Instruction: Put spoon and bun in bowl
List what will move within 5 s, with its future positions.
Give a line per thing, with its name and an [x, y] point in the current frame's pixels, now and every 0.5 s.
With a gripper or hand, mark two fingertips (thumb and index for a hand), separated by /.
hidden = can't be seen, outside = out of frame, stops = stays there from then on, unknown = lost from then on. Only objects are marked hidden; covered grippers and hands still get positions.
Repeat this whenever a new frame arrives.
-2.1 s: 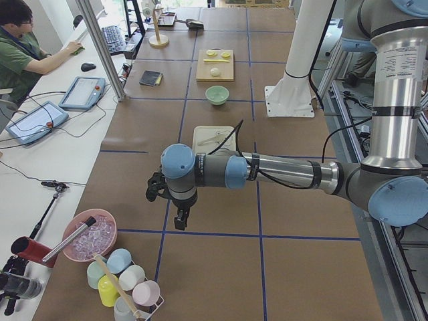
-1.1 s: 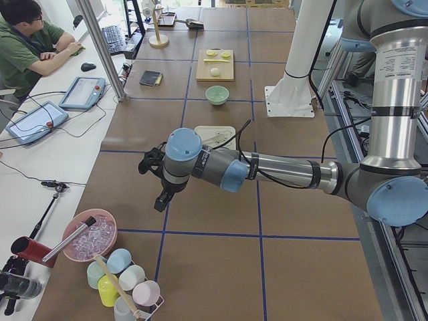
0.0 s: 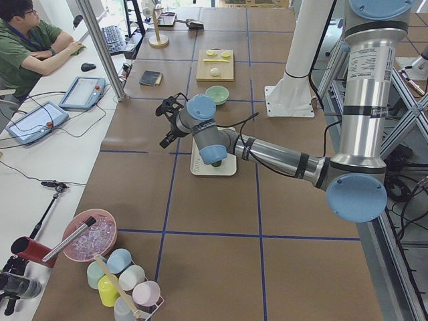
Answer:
white spoon: hidden hidden [210, 140] [210, 140] [210, 140] [210, 140] [210, 136] [210, 120] [210, 105] [210, 97] [211, 97]
human hand on the left: [39, 53]/[34, 56] [45, 54]/[41, 58] [51, 54]/[47, 60] [50, 54]/[46, 60] stops
robot's left gripper: [164, 144]/[178, 130] [186, 140]/[193, 125] [202, 143]/[203, 130] [208, 144]/[207, 133] [207, 146]/[206, 137] [206, 145]/[206, 139] [206, 142]/[206, 139] [204, 118]/[204, 116] [205, 101]/[205, 99] [210, 97]/[209, 95] [211, 99]/[209, 89]

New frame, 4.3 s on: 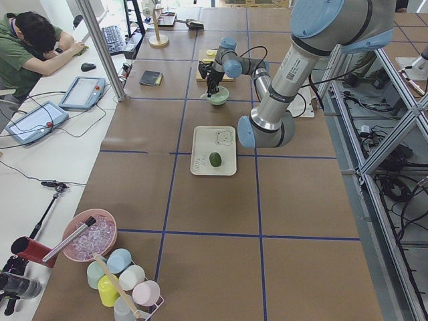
robot's left gripper: [209, 98]/[208, 96] [211, 99]/[209, 93] [203, 98]/[205, 88] [166, 114]/[178, 105] [148, 180]/[162, 163] [167, 222]/[180, 201] [171, 224]/[183, 202] stops
robot's right gripper: [198, 8]/[196, 2] [198, 8]/[196, 2] [198, 8]/[196, 2] [197, 8]/[194, 4] [198, 15]/[194, 10] [203, 30]/[200, 26] [210, 61]/[207, 54] [213, 77]/[211, 69] [215, 77]/[213, 71] [216, 77]/[215, 73] [214, 77]/[214, 76]

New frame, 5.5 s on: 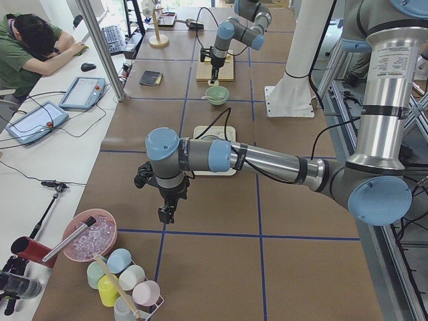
white round bun: [213, 82] [215, 87] [216, 93] stops
robot's left gripper: [171, 221]/[183, 199] [172, 220]/[184, 198] [172, 219]/[184, 197] [172, 219]/[184, 197] [173, 221]/[185, 199] [180, 228]/[190, 205] [182, 226]/[192, 202] stops
robot's right gripper: [213, 85]/[213, 84] [219, 96]/[219, 95] [218, 98]/[218, 91] [218, 96]/[217, 85] [198, 67]/[197, 58] [187, 26]/[183, 19] [199, 12]/[196, 5] [209, 10]/[207, 3] stops

